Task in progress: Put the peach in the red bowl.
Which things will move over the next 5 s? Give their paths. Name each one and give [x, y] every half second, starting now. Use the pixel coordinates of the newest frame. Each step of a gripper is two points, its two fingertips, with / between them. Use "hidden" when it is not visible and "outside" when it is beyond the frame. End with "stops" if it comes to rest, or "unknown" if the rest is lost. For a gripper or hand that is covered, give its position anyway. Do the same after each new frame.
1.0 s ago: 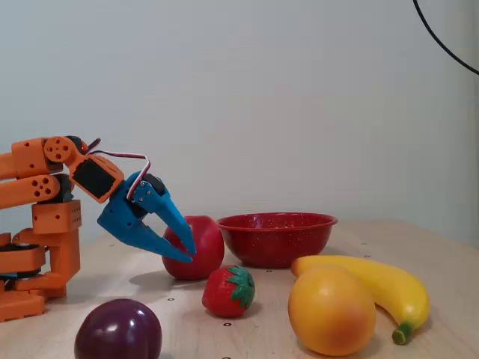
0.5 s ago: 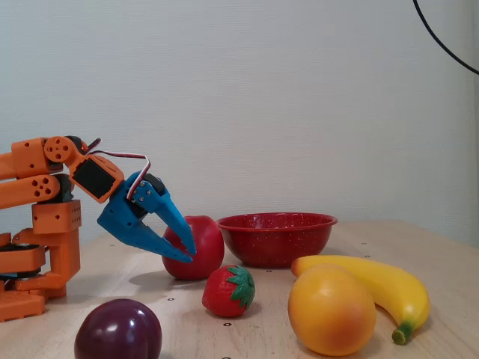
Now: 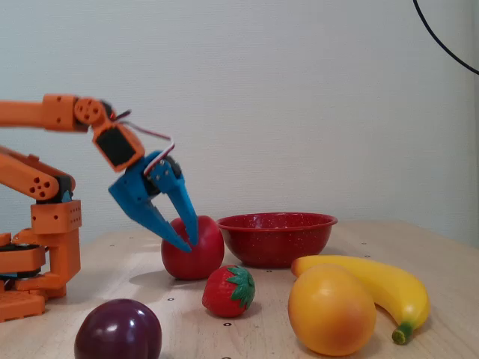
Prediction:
blue robot gripper: [189, 251]/[195, 244] [204, 213]/[212, 208] [228, 184]/[242, 177] [233, 226]/[352, 165] [253, 299]/[393, 226] [263, 328]/[402, 266] [261, 340]/[401, 281] [273, 340]/[412, 274] [281, 347]/[418, 276] [284, 349]/[415, 286] [290, 344]/[397, 307]

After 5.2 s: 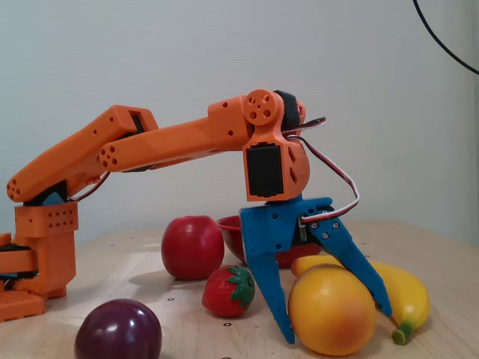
yellow-orange peach: [332, 310] [326, 308] [295, 220] [264, 133] [249, 105] [257, 169] [269, 222] [295, 233] stops
blue robot gripper: [293, 343]/[389, 316] [284, 340]/[378, 314] [263, 253]/[342, 220] [242, 167]/[307, 125] [232, 137]/[286, 97] [237, 191]/[288, 169] [244, 230]/[285, 222] [257, 206]/[266, 201] [237, 180]/[242, 174] [199, 216]/[204, 209] [207, 244]/[210, 235]

